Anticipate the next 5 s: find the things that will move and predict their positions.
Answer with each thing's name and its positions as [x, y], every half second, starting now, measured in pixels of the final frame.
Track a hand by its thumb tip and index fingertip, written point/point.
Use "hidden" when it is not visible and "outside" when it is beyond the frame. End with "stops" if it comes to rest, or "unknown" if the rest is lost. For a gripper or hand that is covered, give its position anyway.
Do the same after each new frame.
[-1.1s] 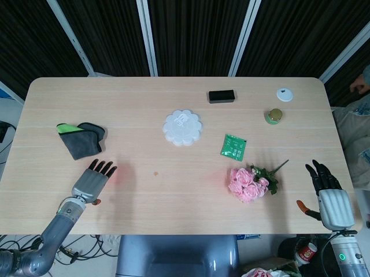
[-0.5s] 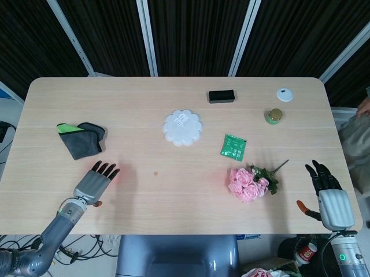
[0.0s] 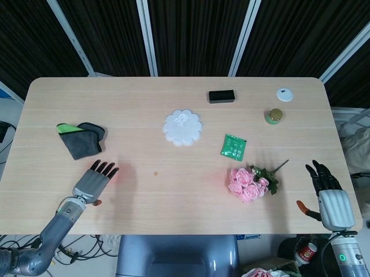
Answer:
grey and green cloth: [82, 139] [82, 139] [82, 139] [82, 139] [82, 139] [84, 140] [101, 142] [132, 152] [153, 167] [150, 169] [137, 156]
left robot hand: [101, 202]/[119, 168] [92, 188]/[107, 152] [73, 160]/[77, 121] [64, 157]/[72, 123] [71, 154]/[76, 126] [77, 149]/[81, 130] [93, 150]/[98, 134] [123, 159]/[130, 143] [143, 172]/[151, 157] [144, 175]/[150, 160] [131, 161]/[138, 147]
right robot hand: [298, 201]/[306, 164] [297, 201]/[306, 165] [298, 201]/[307, 164] [298, 200]/[309, 164] [300, 199]/[312, 163] [300, 199]/[313, 162] stops

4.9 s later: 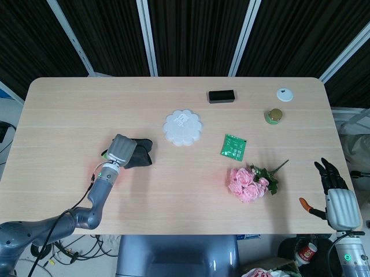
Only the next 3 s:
grey and green cloth: [131, 153] [158, 167] [172, 173] [140, 153] [110, 140] [114, 147] [114, 149]
left robot hand: [126, 158]/[132, 144] [153, 173]/[160, 159] [167, 179]/[174, 164] [136, 159]/[143, 145] [106, 145]/[112, 128] [105, 152]/[113, 122] [106, 158]/[115, 119]

